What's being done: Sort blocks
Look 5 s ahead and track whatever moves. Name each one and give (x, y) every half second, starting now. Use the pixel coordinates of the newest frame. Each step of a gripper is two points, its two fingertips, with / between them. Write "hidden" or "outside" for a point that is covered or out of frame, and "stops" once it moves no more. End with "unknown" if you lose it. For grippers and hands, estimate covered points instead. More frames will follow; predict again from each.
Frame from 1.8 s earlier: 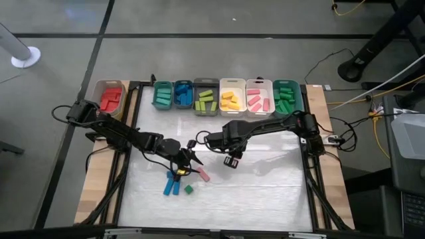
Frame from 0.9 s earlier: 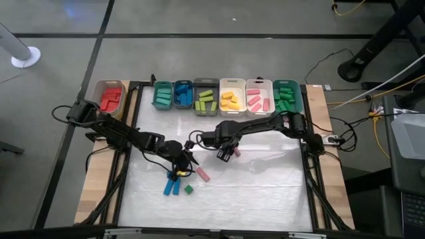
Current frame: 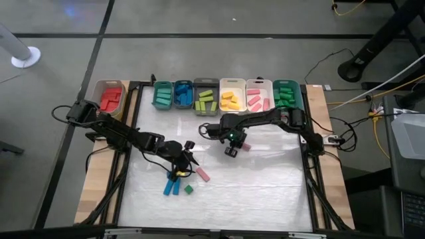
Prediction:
pink block: (244, 146) (256, 123) (262, 104) (263, 106) (264, 106) hidden hidden (264, 106) stops
pink block: (203, 174) (203, 174) (203, 174) (203, 174) (203, 174) (202, 174) (209, 169) (218, 163) (225, 156) (227, 153) (228, 149)
robot's left gripper: (198, 166)/(196, 172) (201, 166)/(198, 172) (202, 166)/(199, 172) (205, 166)/(202, 172) (209, 171)/(206, 177) (203, 170)/(200, 176) (202, 172)/(200, 176) (216, 164)/(215, 168) (223, 153)/(222, 156) (227, 151)/(226, 155) (227, 153)/(226, 157)
robot's right gripper: (240, 145)/(241, 143) (252, 122)/(253, 120) (258, 101)/(260, 98) (255, 103)/(260, 96) (253, 101)/(257, 92) (247, 111)/(253, 101) (249, 134)/(255, 125) (232, 162)/(234, 154) (230, 155)/(234, 151) stops

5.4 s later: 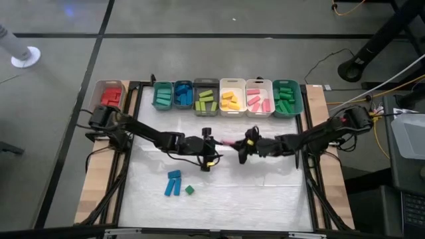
pink block: (229, 143) hidden hidden hidden hidden hidden hidden (262, 106) stops
blue block: (173, 174) hidden hidden hidden hidden hidden hidden (176, 105) hidden (183, 99) (183, 99)
blue block: (177, 187) (177, 187) (177, 187) (177, 187) (179, 183) (189, 178) (194, 177) stops
robot's left gripper: (224, 147)/(224, 156) (195, 151)/(197, 159) (184, 163)/(186, 172) (177, 167)/(178, 176) (179, 169)/(180, 177) (177, 168)/(178, 172) (190, 142)/(191, 146) (186, 101)/(189, 106) (187, 103)/(192, 108) (195, 157)/(196, 163) (192, 170)/(193, 177)
robot's right gripper: (230, 145)/(231, 143) (247, 112)/(249, 110) (260, 103)/(262, 102) (256, 107)/(262, 104) (256, 108)/(262, 104) (252, 113)/(257, 109) (241, 121)/(244, 117) (238, 138)/(240, 132) (238, 149)/(240, 142) stops

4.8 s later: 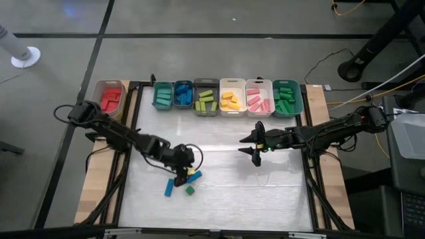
blue block: (194, 177) (194, 177) (195, 173) (196, 149) (187, 104) hidden (180, 100) stops
robot's left gripper: (193, 167)/(193, 174) (195, 174)/(195, 182) (195, 171)/(195, 178) (199, 149)/(199, 152) (184, 103)/(186, 107) (181, 99)/(185, 103) (192, 151)/(194, 156) (186, 174)/(187, 181) (193, 189)/(190, 197) (194, 188)/(190, 195) (195, 185)/(192, 191)

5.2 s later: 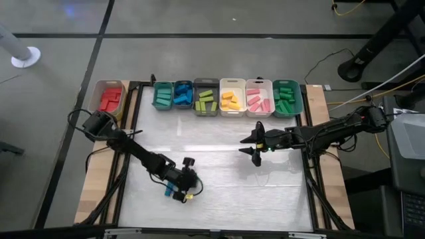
green cube: (196, 180) (216, 159) (222, 151) (226, 145) (225, 146) (225, 148) (230, 132) (234, 120) hidden hidden hidden
robot's left gripper: (197, 181)/(196, 185) (217, 157)/(217, 162) (226, 143)/(227, 148) (227, 142)/(227, 148) (226, 143)/(227, 148) (226, 145)/(226, 152) (218, 139)/(219, 149) (192, 158)/(193, 168) (189, 161)/(191, 171) (184, 174)/(186, 182) (163, 179)/(168, 185)
robot's right gripper: (239, 149)/(240, 142) (238, 145)/(241, 141) (234, 141)/(236, 139) (228, 143)/(230, 142) (223, 146)/(225, 144) (221, 148)/(223, 147) (223, 141)/(224, 139) (244, 104)/(248, 102) (276, 98)/(282, 96) stops

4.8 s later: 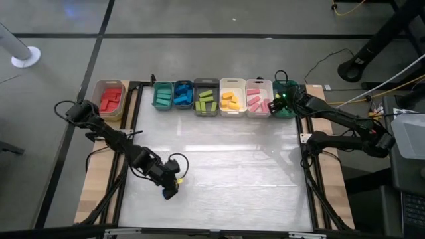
blue block: (169, 187) (169, 187) (169, 187) (168, 187) hidden hidden hidden (189, 89) stops
robot's left gripper: (173, 184)/(176, 191) (165, 179)/(171, 183) (169, 182)/(175, 186) (169, 182)/(171, 184) (179, 169)/(181, 172) (186, 113)/(189, 115) (180, 85)/(183, 87) (178, 84)/(184, 87) (178, 85)/(185, 89) (171, 105)/(174, 112) (180, 127)/(181, 137)
robot's right gripper: (276, 100)/(285, 96) (273, 102)/(282, 98) (273, 102)/(282, 98) (270, 105)/(278, 101) (266, 108)/(274, 104) (265, 109)/(272, 105) (265, 109)/(272, 105) (265, 109)/(272, 105) (264, 107)/(271, 102) (270, 99)/(276, 94) (257, 124)/(259, 115)

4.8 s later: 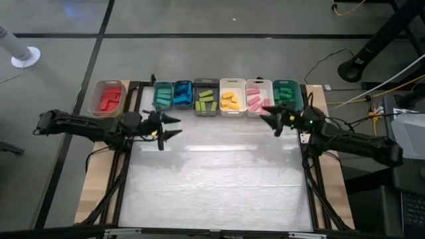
robot's left gripper: (181, 120)/(182, 129) (172, 126)/(172, 135) (162, 122)/(163, 131) (168, 125)/(169, 134) (164, 112)/(168, 120) (166, 114)/(169, 121) (165, 113)/(169, 121) (161, 110)/(166, 117) stops
robot's right gripper: (260, 114)/(263, 107) (263, 123)/(267, 114) (271, 130)/(273, 120) (265, 139)/(265, 130) (264, 137)/(265, 126) stops

